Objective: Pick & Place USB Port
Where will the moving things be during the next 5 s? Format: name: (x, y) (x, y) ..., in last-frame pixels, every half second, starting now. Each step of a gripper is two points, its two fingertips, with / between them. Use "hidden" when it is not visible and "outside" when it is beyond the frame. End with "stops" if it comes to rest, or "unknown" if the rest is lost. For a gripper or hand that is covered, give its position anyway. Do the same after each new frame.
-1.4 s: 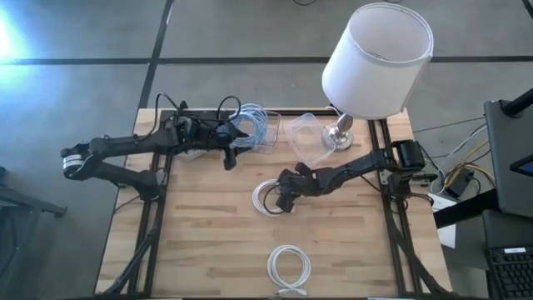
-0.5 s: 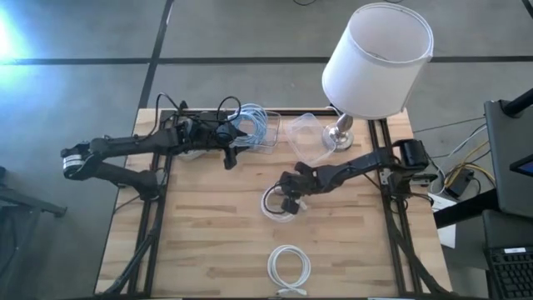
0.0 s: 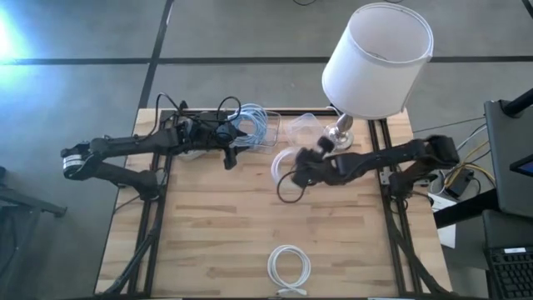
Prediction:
coiled white cable: (289, 167) (297, 154) (304, 142) (309, 135) (307, 136) (306, 138) stops
robot's right gripper: (301, 155)/(301, 155) (327, 122)/(327, 122) (322, 126)/(322, 126) (320, 130)/(321, 129) (319, 131)/(320, 130) (315, 131)/(320, 127) (299, 149)/(303, 143) (296, 193)/(297, 186) (299, 232)/(299, 224) (294, 250)/(295, 242) (293, 252)/(293, 244)

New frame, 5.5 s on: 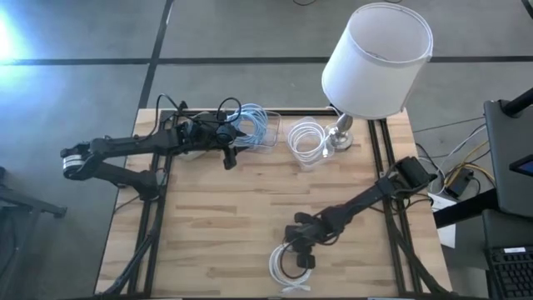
coiled white cable: (291, 267) (291, 237) (295, 169) (307, 129) (308, 129) (308, 132) (309, 133) (310, 132) (311, 132) (311, 135) (312, 138)
robot's right gripper: (293, 248)/(293, 244) (293, 219)/(293, 218) (305, 155)/(305, 155) (323, 116)/(323, 116) (318, 124)/(318, 124) (322, 123)/(322, 123) (324, 120)/(324, 120) (323, 120)/(323, 120) (331, 123)/(331, 123) (328, 128)/(328, 128) (325, 130)/(329, 128)

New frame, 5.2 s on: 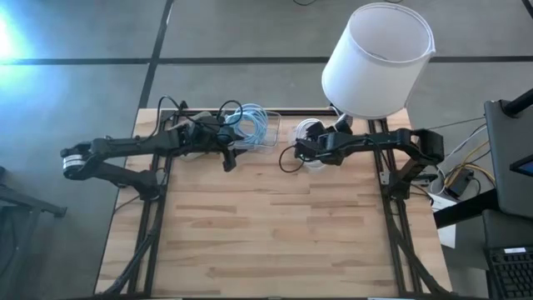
robot's left gripper: (243, 138)/(247, 149) (237, 134)/(240, 146) (221, 141)/(224, 153) (211, 144)/(214, 156) (208, 148)/(211, 160) (207, 151)/(210, 162) (209, 154)/(211, 165) stops
robot's right gripper: (322, 132)/(326, 129) (312, 149)/(315, 145) (309, 193)/(308, 189) (322, 182)/(321, 178) (328, 184)/(328, 180) (332, 185)/(331, 181) stops

